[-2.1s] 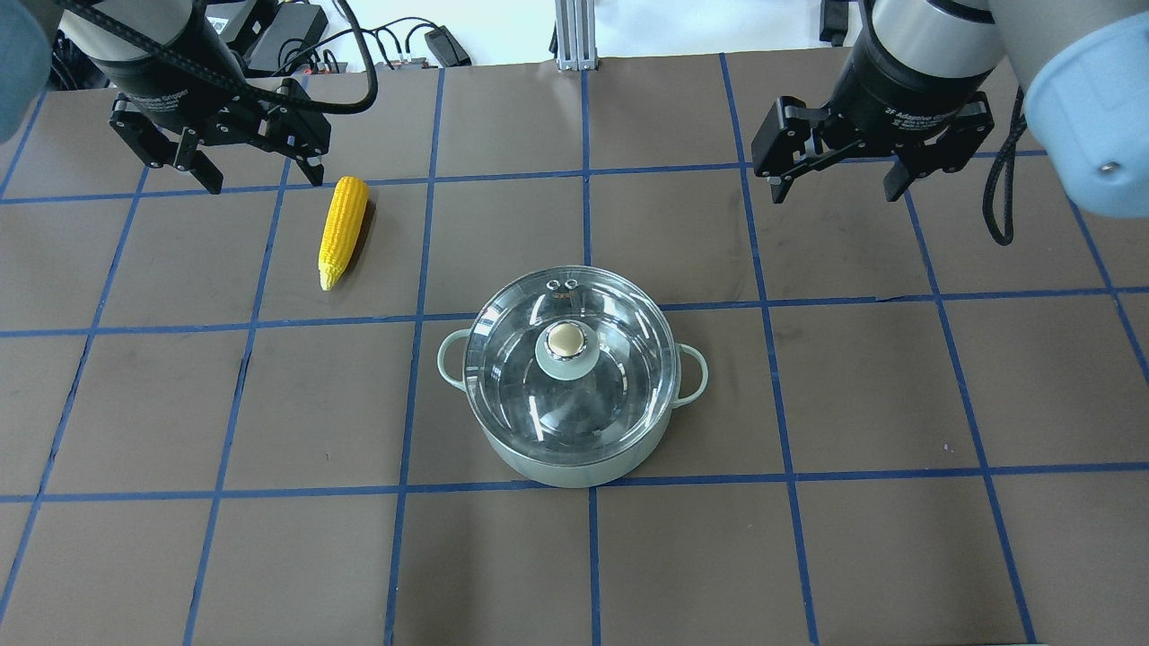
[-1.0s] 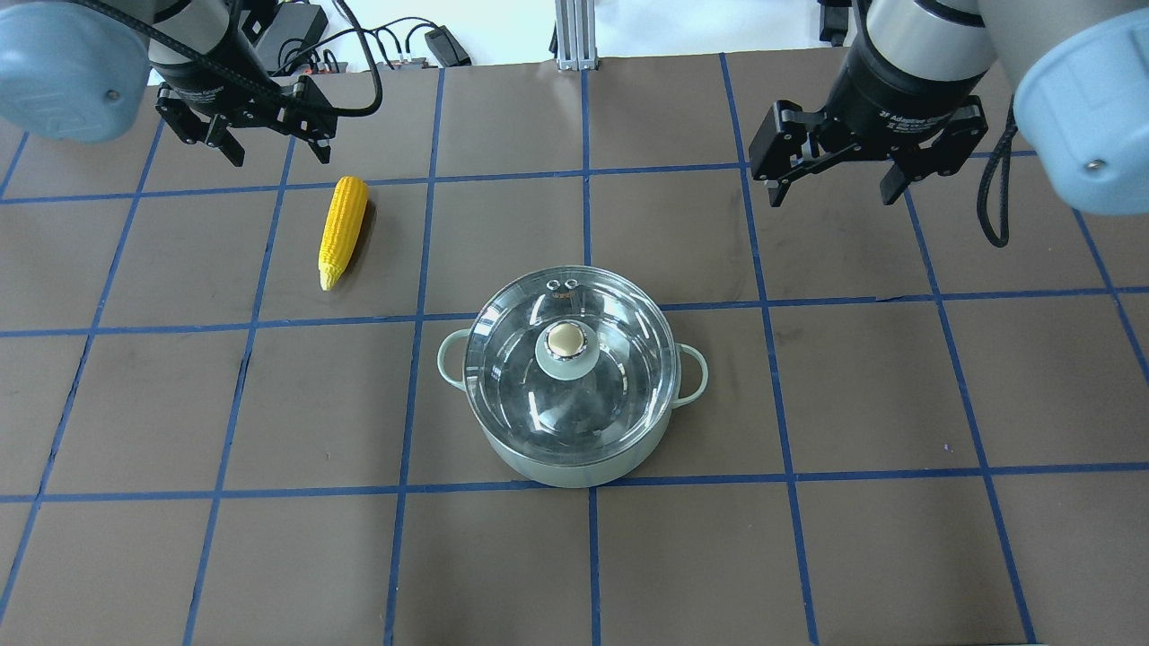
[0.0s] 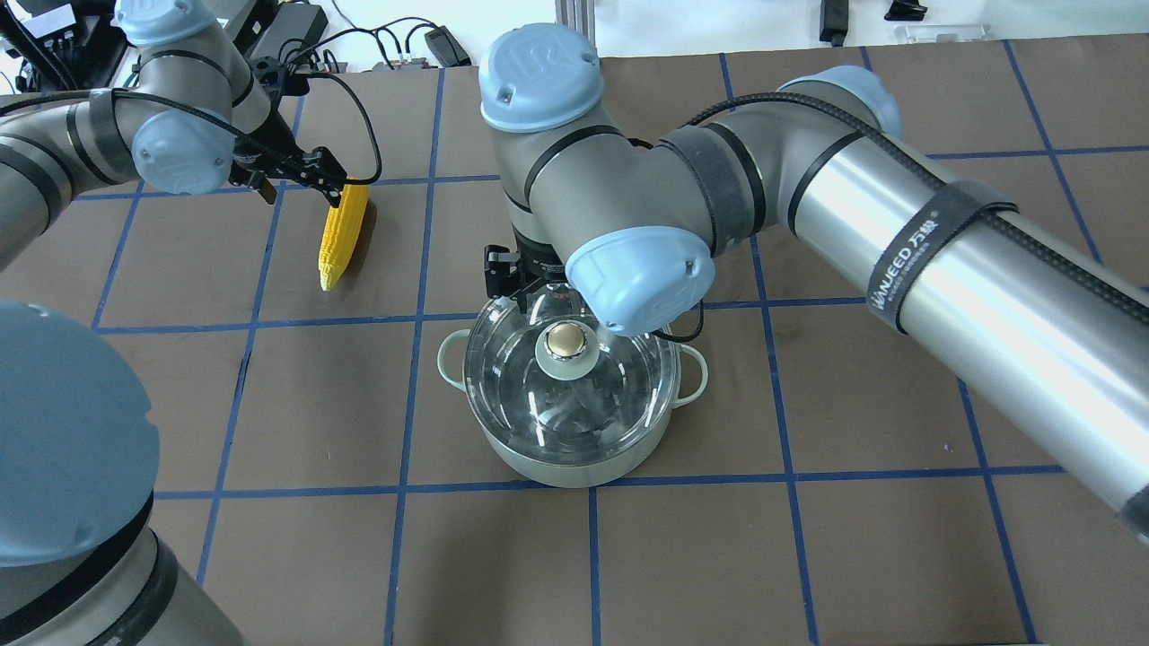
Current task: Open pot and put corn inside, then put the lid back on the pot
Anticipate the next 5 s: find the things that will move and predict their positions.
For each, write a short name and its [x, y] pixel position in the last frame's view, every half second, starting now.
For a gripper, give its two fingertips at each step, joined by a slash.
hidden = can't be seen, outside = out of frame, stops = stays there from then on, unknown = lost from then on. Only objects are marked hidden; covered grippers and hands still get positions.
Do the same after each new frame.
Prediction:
yellow corn cob: [343, 231] [343, 231] [336, 231] [332, 231] [328, 211] [355, 187] [444, 220] [523, 306] [556, 349] [562, 356] [568, 363]
glass pot lid with knob: [571, 364] [571, 364] [571, 364] [571, 364] [641, 321] [765, 274] [848, 274] [855, 279] stops
robot's left gripper: [276, 199]/[335, 202] [292, 212]/[348, 216] [305, 226]/[359, 226] [321, 238]/[356, 236] [315, 220]/[341, 218] [354, 197]/[366, 195] [458, 218]/[463, 217] [531, 320]/[536, 320] [564, 355]/[569, 355] stops
robot's right gripper: [529, 305]/[609, 301] [529, 328]/[605, 325] [538, 337]/[605, 336] [547, 336]/[588, 336] [599, 278]/[644, 281] [755, 231]/[807, 233] [832, 236]/[887, 235] [834, 241]/[890, 240] stops

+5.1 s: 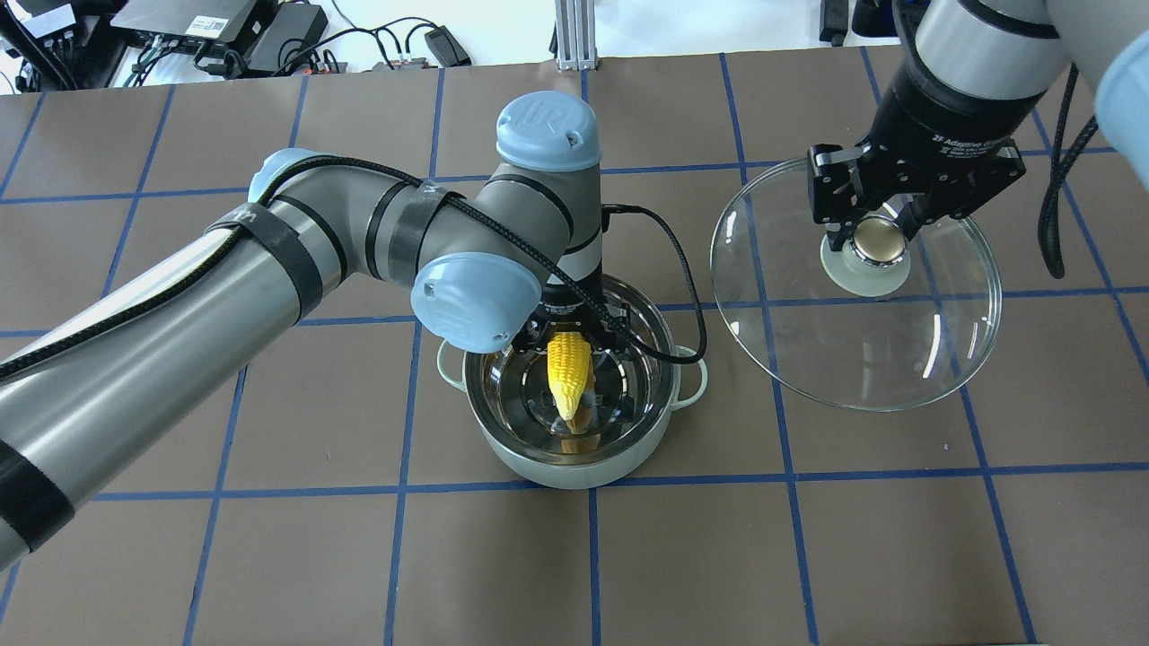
glass pot lid with knob: [856, 284] [855, 284] [824, 291] [792, 299] [697, 312] [578, 331] [567, 358] stops
robot's left gripper: [567, 362]/[575, 362] [545, 360]/[594, 360] [506, 352]/[583, 350] [417, 249]/[499, 243] [293, 179]/[377, 165] [244, 165]/[332, 147] [232, 166]/[321, 152] [238, 168]/[326, 152] [258, 169]/[346, 155] stops
robot's right gripper: [835, 244]/[891, 243] [834, 245]/[890, 244] [833, 246]/[889, 245] [805, 254]/[859, 254] [637, 270]/[684, 270] [556, 298]/[599, 299] [544, 332]/[586, 333] stops

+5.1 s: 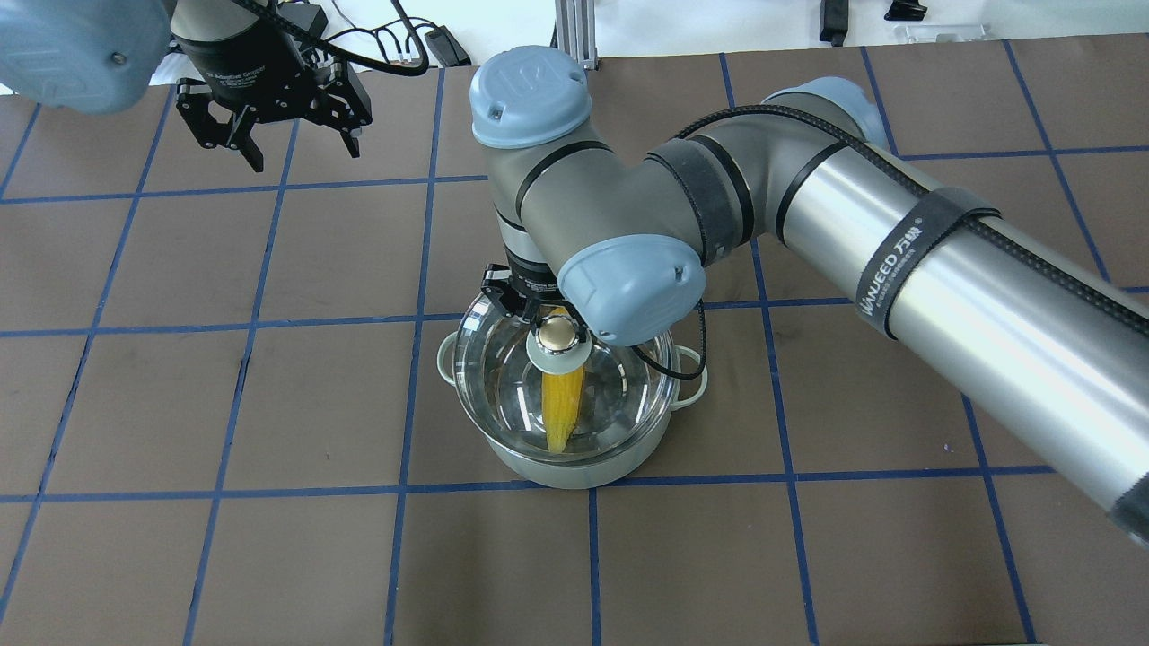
robot's right gripper: [541, 331]/[581, 336] [547, 338]/[587, 343] [547, 337]/[587, 342] [547, 335]/[587, 340] [548, 335]/[589, 340] [533, 311]/[614, 318] [629, 251]/[725, 249] [796, 201]/[902, 195] [810, 203]/[917, 197] stops

